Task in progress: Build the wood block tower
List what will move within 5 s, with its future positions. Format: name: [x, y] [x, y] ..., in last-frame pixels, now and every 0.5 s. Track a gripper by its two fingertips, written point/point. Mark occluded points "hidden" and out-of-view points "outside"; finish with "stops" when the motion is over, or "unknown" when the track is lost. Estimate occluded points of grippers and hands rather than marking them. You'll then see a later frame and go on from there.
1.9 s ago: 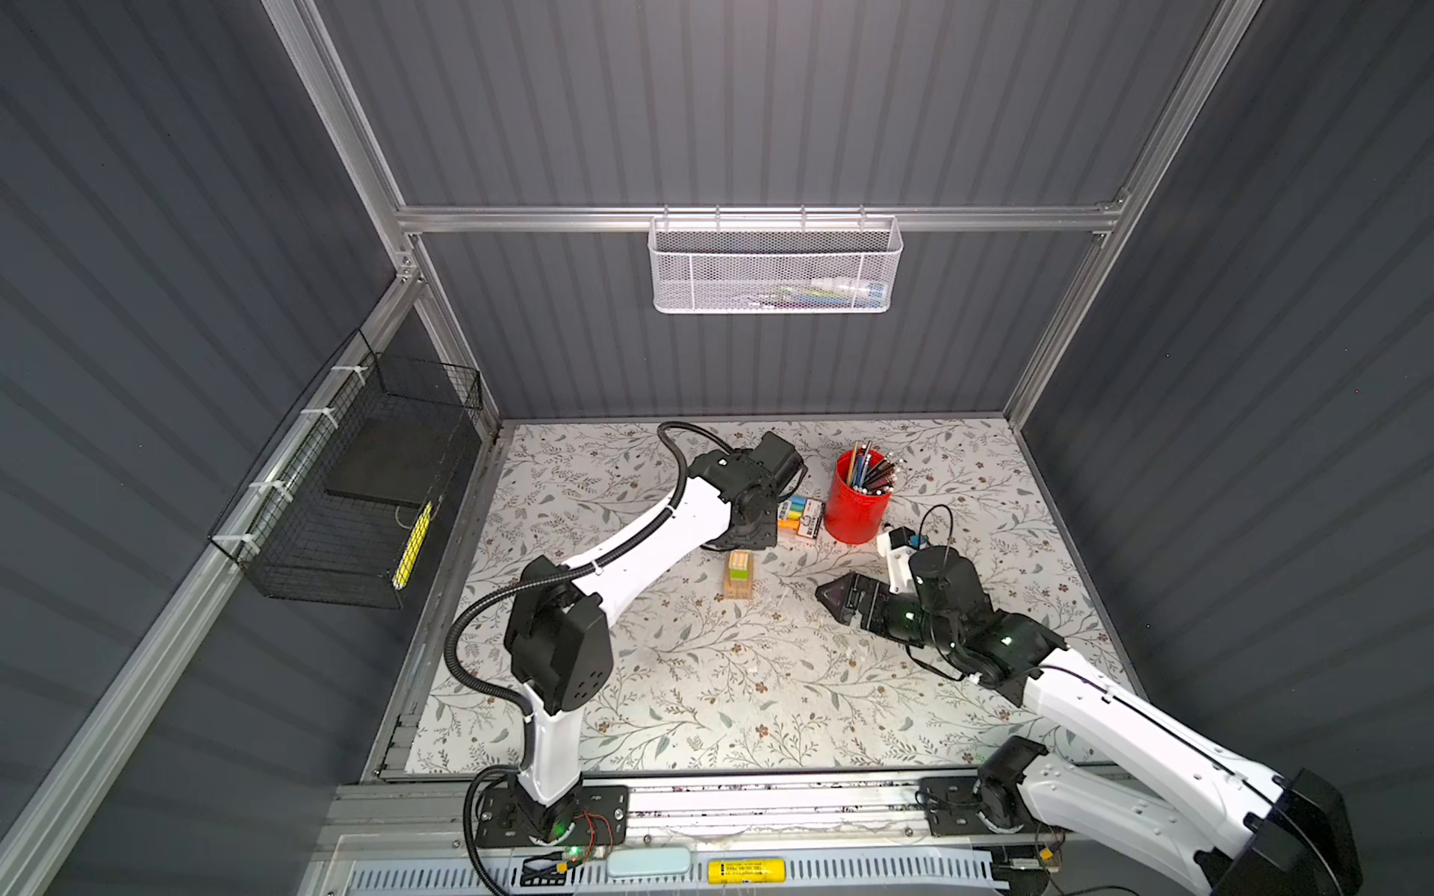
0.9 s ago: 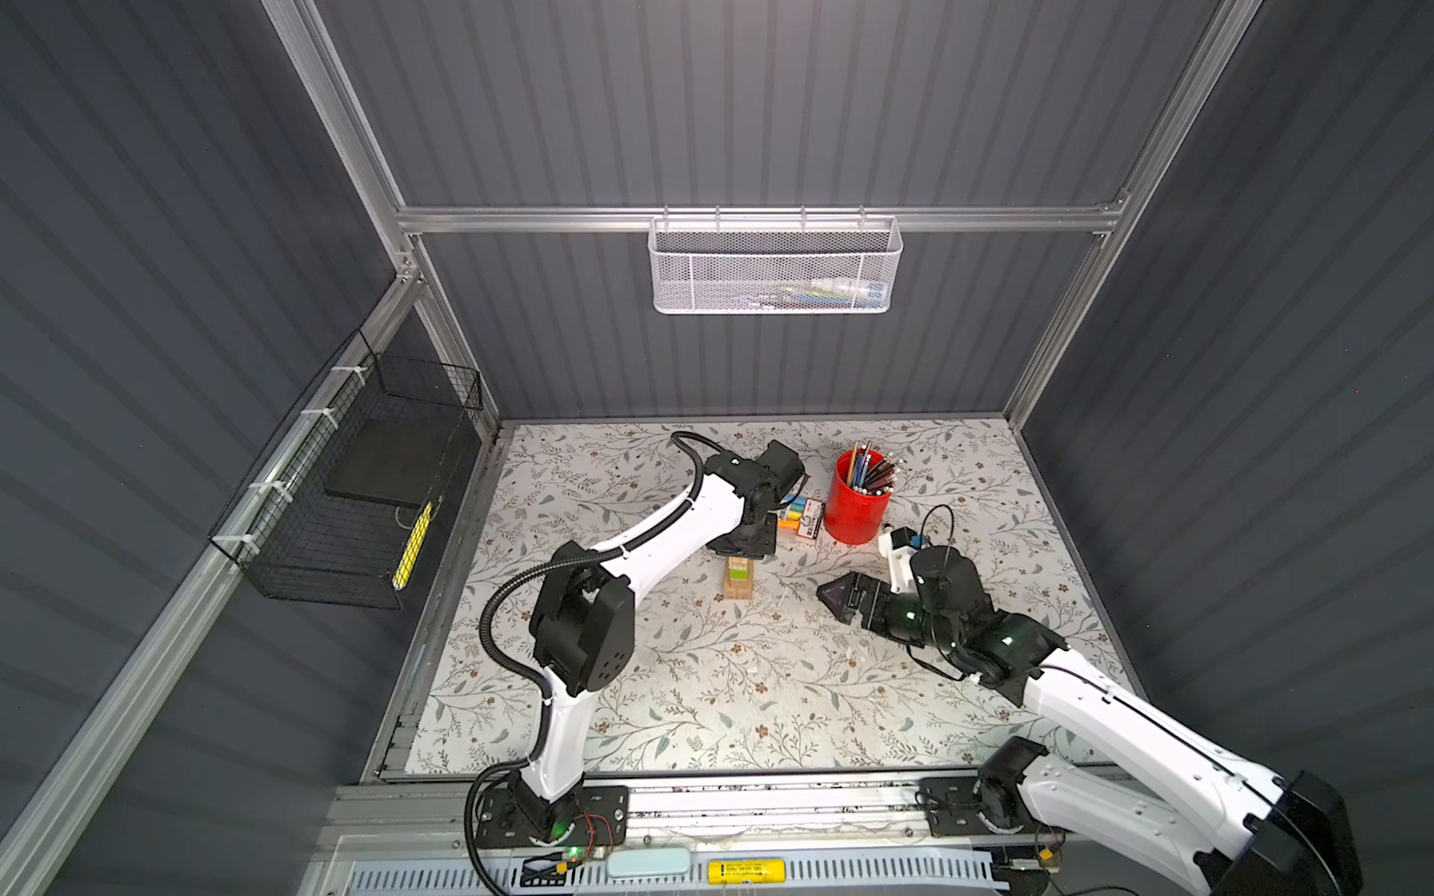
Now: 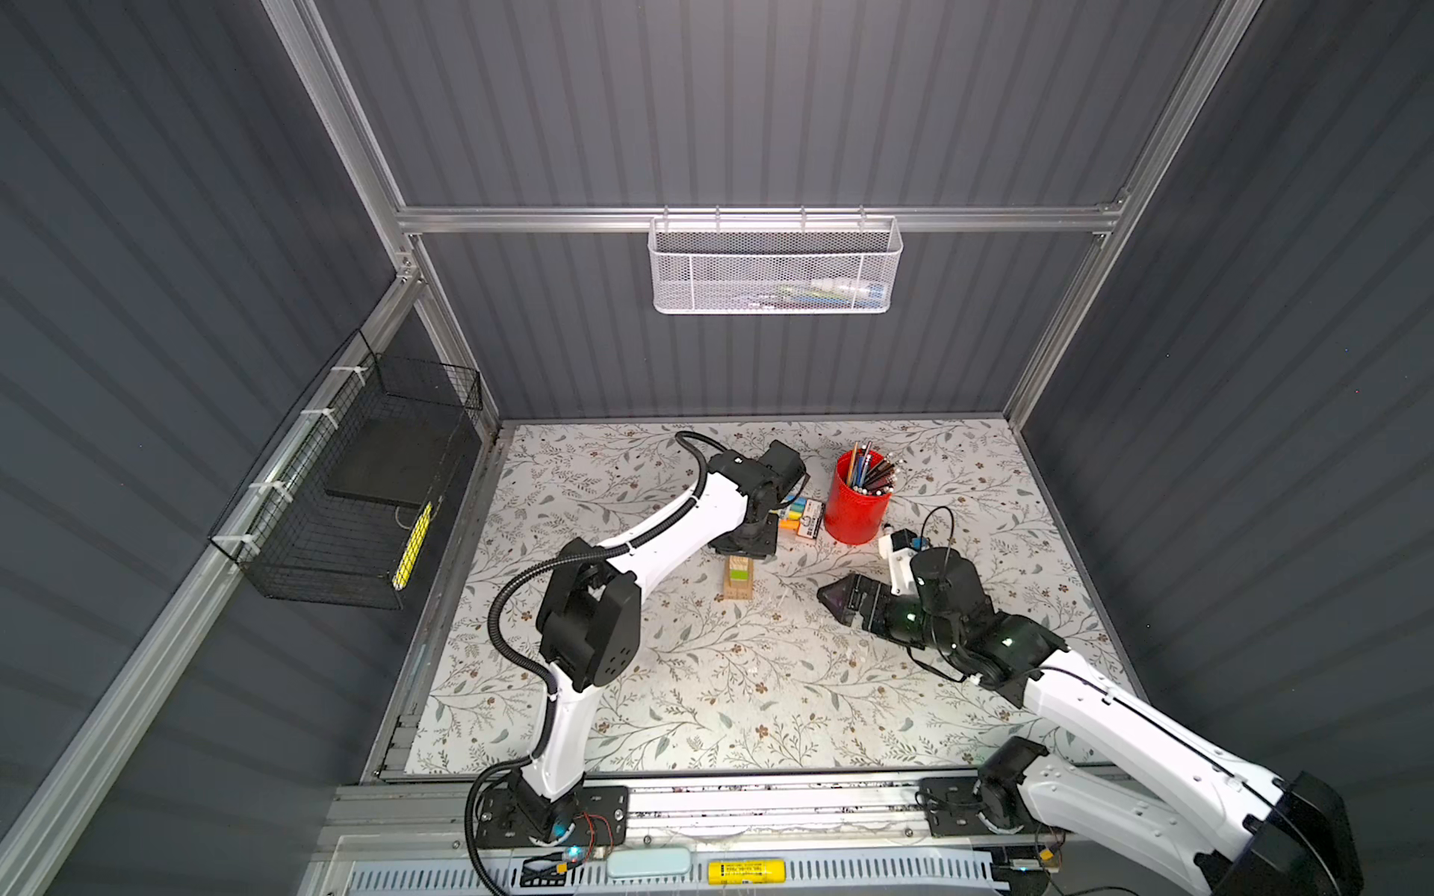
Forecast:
robot's left gripper: [730, 547]/[749, 550] [728, 548]/[749, 550] [723, 546]/[754, 550] [708, 517]/[761, 520] [679, 540]/[740, 544] [658, 560]/[719, 559] [652, 559]/[713, 555] stops
robot's right gripper: [819, 594]/[858, 607] [821, 592]/[859, 605] [822, 592]/[861, 605] [829, 587]/[877, 597] [826, 593]/[878, 599] [820, 595]/[867, 596] [807, 588]/[848, 585] [803, 604]/[836, 600] stops

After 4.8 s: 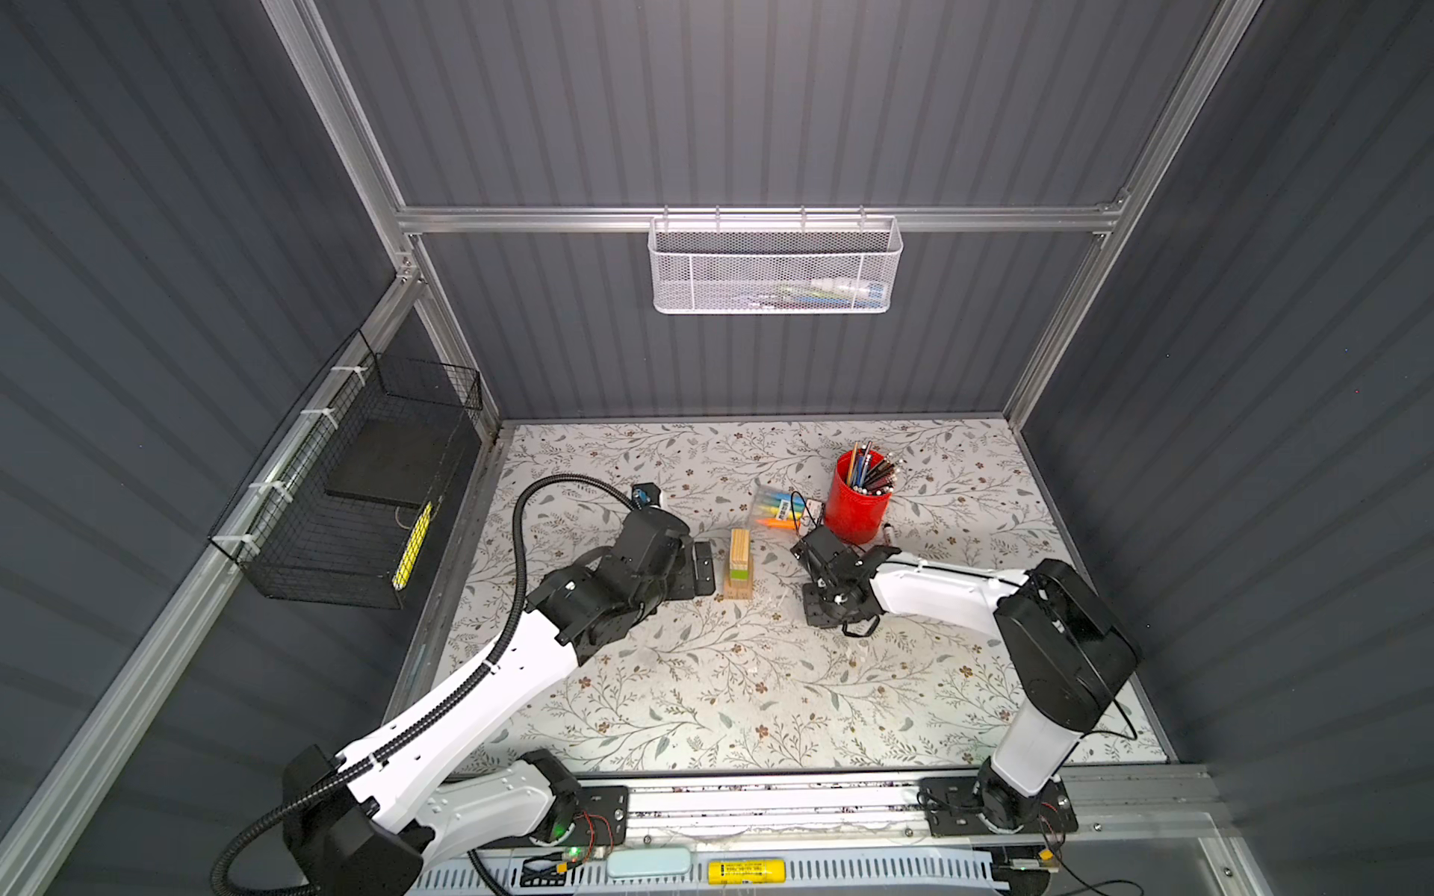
robot's left gripper: [646, 559]/[708, 555] [635, 568]/[698, 563] [615, 584]/[679, 578] [602, 595]/[666, 587] [600, 597]/[664, 588] [600, 598]/[664, 589] [598, 598]/[663, 590] [598, 598]/[663, 590] [598, 598]/[663, 590] [598, 598]/[663, 590] [599, 582]/[664, 577]
robot's right gripper: [816, 606]/[832, 605] [807, 572]/[823, 572] [767, 543]/[783, 545] [742, 532]/[759, 534] [736, 534]/[753, 536] [733, 534]/[750, 536] [732, 538]/[748, 540] [726, 541]/[750, 543] [727, 546]/[747, 548] [724, 546]/[750, 548] [733, 515]/[791, 519]

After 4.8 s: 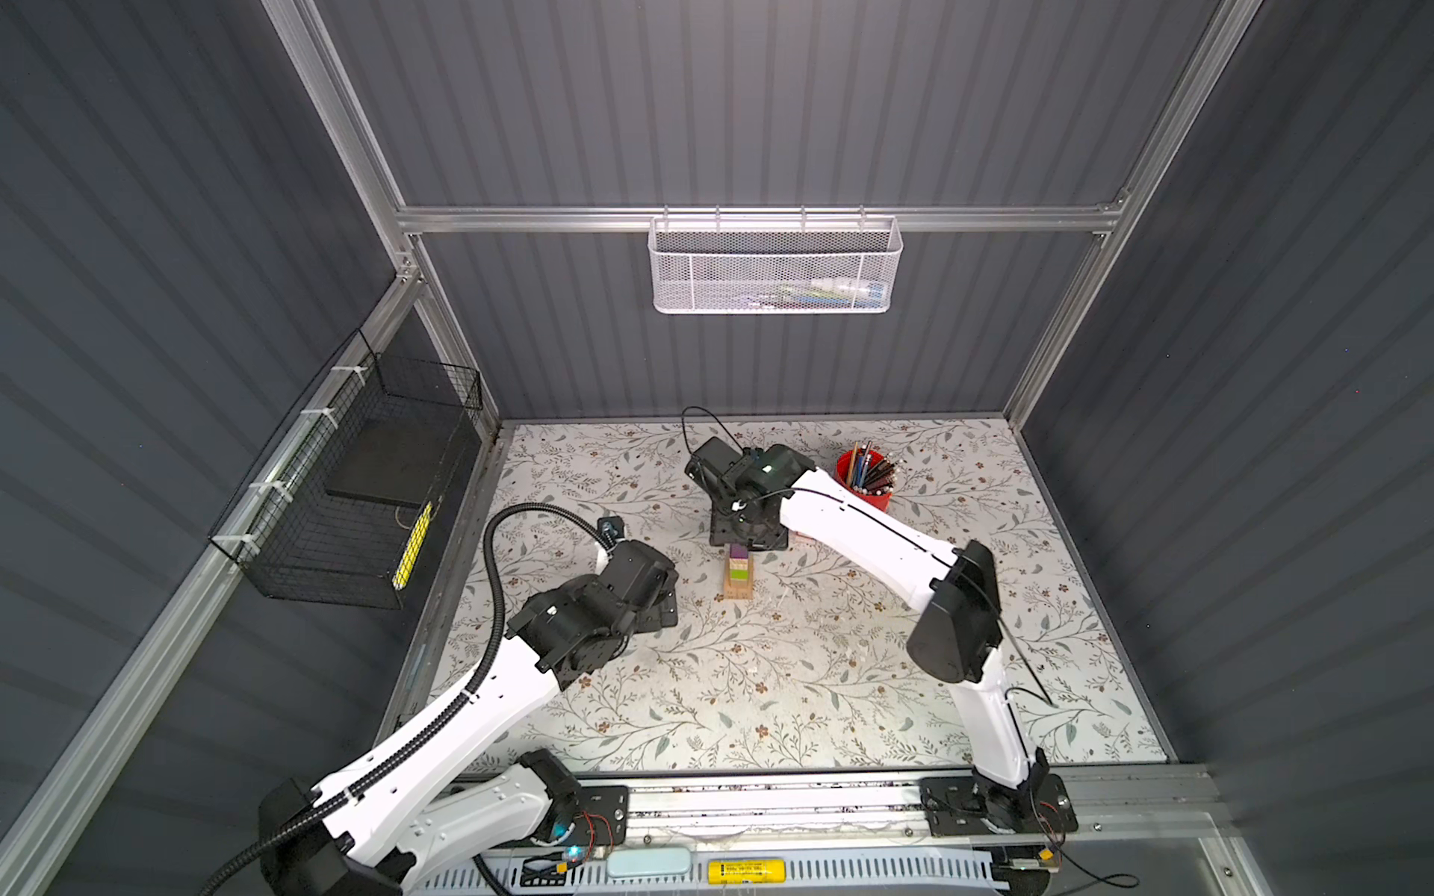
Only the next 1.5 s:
robot's left gripper: [597, 596]/[662, 589] [588, 552]/[654, 544] [523, 568]/[578, 551] [552, 561]/[604, 556]
robot's right gripper: [724, 534]/[764, 537] [816, 502]/[876, 510] [972, 539]/[1030, 561] [940, 536]/[993, 543]

